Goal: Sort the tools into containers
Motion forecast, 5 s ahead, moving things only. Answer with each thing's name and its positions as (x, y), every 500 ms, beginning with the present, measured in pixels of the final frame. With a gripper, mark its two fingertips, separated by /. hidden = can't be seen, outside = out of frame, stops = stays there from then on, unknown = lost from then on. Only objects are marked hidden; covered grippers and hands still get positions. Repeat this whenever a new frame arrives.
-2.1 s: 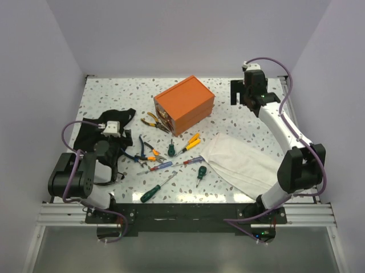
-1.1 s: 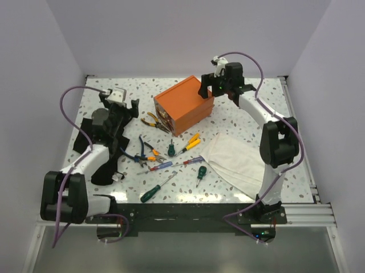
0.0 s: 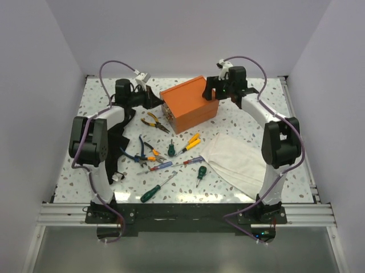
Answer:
orange drawer cabinet: (189, 104) (205, 103) (205, 103) (205, 103) (205, 103) (214, 103) (221, 103) (225, 102) (228, 102) stops
clear lower drawer: (188, 111) (203, 110) (203, 110) (203, 110) (203, 110) (209, 110) (206, 110) (194, 110) (189, 111) stops
clear upper drawer: (188, 101) (203, 100) (203, 100) (203, 100) (203, 100) (212, 100) (220, 100) (223, 100) (226, 100) stops
robot's left gripper: (163, 102)/(164, 102) (178, 98)/(179, 99) (163, 100)/(171, 98) (169, 110)/(177, 107) (172, 111)/(180, 108) (177, 109)/(185, 107) (173, 108)/(181, 106) (160, 109)/(169, 107) (150, 106)/(162, 108) (146, 111)/(151, 121) (151, 119)/(151, 130)
robot's right gripper: (203, 94)/(216, 92) (215, 97)/(231, 95) (225, 83)/(244, 81) (207, 86)/(223, 82) (209, 89)/(226, 86) (221, 89)/(238, 88) (227, 90)/(245, 89) (230, 89)/(248, 89) (234, 89)/(252, 89) stops

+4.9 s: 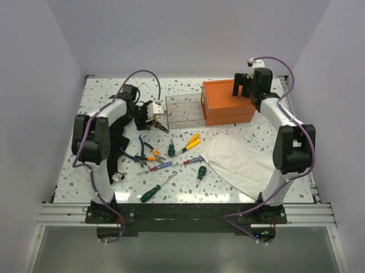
yellow needle-nose pliers: (155, 123) (152, 121) (160, 109) (183, 95) (184, 100) (184, 108) stops
orange and black pliers: (153, 155) (153, 155) (153, 155) (153, 155) (153, 155) (153, 155) (153, 155) (153, 155) (153, 155) (155, 148) (155, 117)
stubby green screwdriver: (171, 149) (171, 149) (171, 149) (171, 149) (171, 149) (171, 149) (171, 149) (171, 149) (171, 149) (175, 145) (177, 142)
robot's left gripper: (150, 117)/(151, 129) (151, 126)/(151, 126) (149, 101)/(149, 101) (179, 99)/(179, 99) (182, 101)/(183, 104) (162, 97)/(167, 104) (139, 134)/(146, 138) (142, 136)/(148, 143) (153, 141)/(151, 149) (153, 148)/(153, 148) (148, 107)/(148, 107)

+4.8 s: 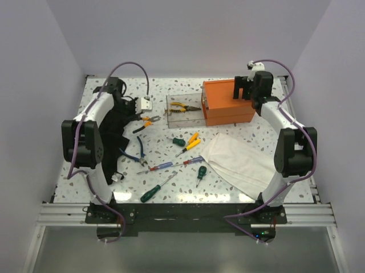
orange and black pliers: (146, 122) (173, 108) (185, 107) (186, 108) (186, 108) (186, 108) (186, 108) (186, 108) (186, 110) stops
blue cutting pliers: (136, 154) (136, 154) (136, 154) (136, 154) (136, 153) (142, 131) (161, 112) (180, 102) (186, 109) (187, 112) (188, 113)
black cloth: (103, 142) (103, 142) (103, 142) (103, 142) (103, 142) (109, 135) stops
robot's left gripper: (141, 119)/(141, 119) (178, 97)/(178, 97) (176, 93)/(179, 100) (146, 103)/(154, 109) (136, 144)/(144, 148) (152, 129)/(152, 129) (169, 108)/(169, 108) (188, 95)/(189, 95) (191, 103)/(193, 107) (168, 89)/(171, 92) (161, 108)/(161, 108)

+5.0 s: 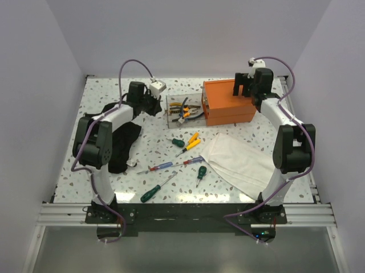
clear lower drawer: (189, 111) (207, 110) (221, 109) (226, 109) stops
yellow needle-nose pliers: (184, 107) (199, 106) hidden hidden hidden hidden hidden hidden hidden hidden hidden
orange and black pliers: (185, 112) (201, 111) hidden hidden hidden hidden hidden hidden hidden hidden hidden
blue cutting pliers: (188, 113) (203, 112) hidden hidden hidden hidden hidden hidden hidden hidden hidden
robot's left gripper: (162, 109)/(162, 109) (184, 112)/(184, 112) (206, 113)/(206, 113) (183, 99)/(190, 101) (194, 91)/(203, 94) (195, 99)/(203, 99) (196, 99)/(204, 100) (199, 99)/(204, 100) (199, 99)/(206, 101) (198, 96)/(206, 98) (198, 100)/(206, 101)
robot's right gripper: (235, 88)/(253, 88) (234, 88)/(252, 88) (232, 90)/(250, 89) (231, 91)/(249, 90) (230, 91)/(248, 90) (230, 94)/(248, 93) stops

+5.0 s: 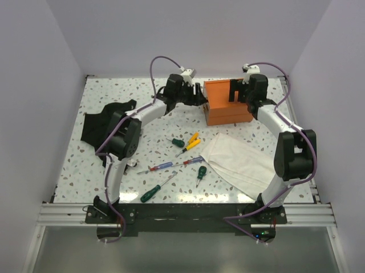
clear upper drawer: (227, 100) (216, 100) (200, 101) (197, 101) stops
blue and red screwdriver: (157, 168) (157, 168) (157, 168) (157, 168) (157, 167) (157, 160) (162, 121) (177, 84) (191, 97) (200, 106) (201, 106)
robot's left gripper: (197, 100)/(206, 101) (183, 101)/(191, 101) (164, 106)/(173, 106) (152, 113)/(161, 121) (157, 153)/(157, 166) (159, 160)/(158, 169) (155, 144)/(155, 146) (176, 83)/(177, 85) (191, 86)/(195, 88) (172, 96)/(176, 105) (167, 151)/(166, 161)
robot's right gripper: (230, 94)/(248, 93) (230, 94)/(248, 93) (230, 94)/(248, 93) (230, 94)/(248, 93) (230, 94)/(248, 93) (230, 94)/(248, 93) (230, 94)/(248, 92) (231, 97)/(249, 94) (231, 98)/(250, 96) (231, 99)/(250, 96) (232, 102)/(251, 99)

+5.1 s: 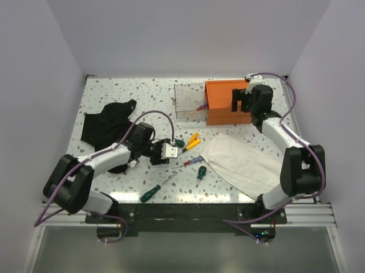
blue and red screwdriver: (202, 106) (202, 106) (202, 106) (202, 106) (202, 101) (204, 93) stops
stubby green screwdriver: (176, 142) (176, 142) (174, 145) (192, 93) (195, 108) (195, 110) stops
robot's left gripper: (170, 151)/(169, 162) (182, 134)/(181, 143) (180, 144)/(178, 150) (197, 84)/(199, 93) (201, 89)/(205, 99) (203, 129)/(206, 141) (204, 162)/(208, 173) (200, 168)/(204, 173) (198, 115)/(202, 121) (196, 94)/(200, 100) (182, 91)/(190, 103)

